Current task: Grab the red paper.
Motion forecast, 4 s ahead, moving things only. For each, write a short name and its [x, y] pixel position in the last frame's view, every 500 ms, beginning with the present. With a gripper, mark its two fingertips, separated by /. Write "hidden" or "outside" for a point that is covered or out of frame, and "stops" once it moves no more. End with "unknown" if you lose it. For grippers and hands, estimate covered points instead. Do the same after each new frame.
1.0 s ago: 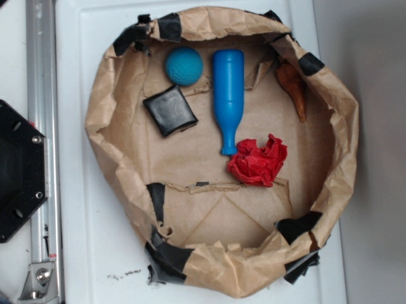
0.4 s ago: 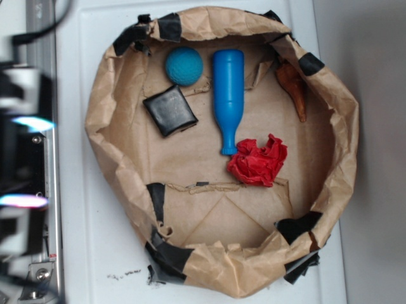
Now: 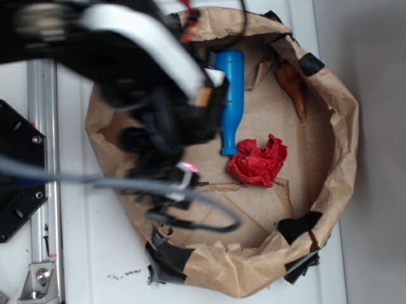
crumpled red paper: [258, 161] [262, 161] [261, 177] hidden [266, 159] [271, 149] [274, 148] [272, 152] [259, 132]
blue plastic bottle: [228, 99] [223, 101] [219, 102] stops
black robot gripper: [206, 109]/[195, 168] [245, 128]/[231, 174] [251, 155]/[241, 186] [260, 139]/[253, 181] [260, 101]/[261, 155] [269, 112]/[265, 155] [274, 126]/[268, 159] [271, 138]/[267, 161] [258, 119]/[256, 141]

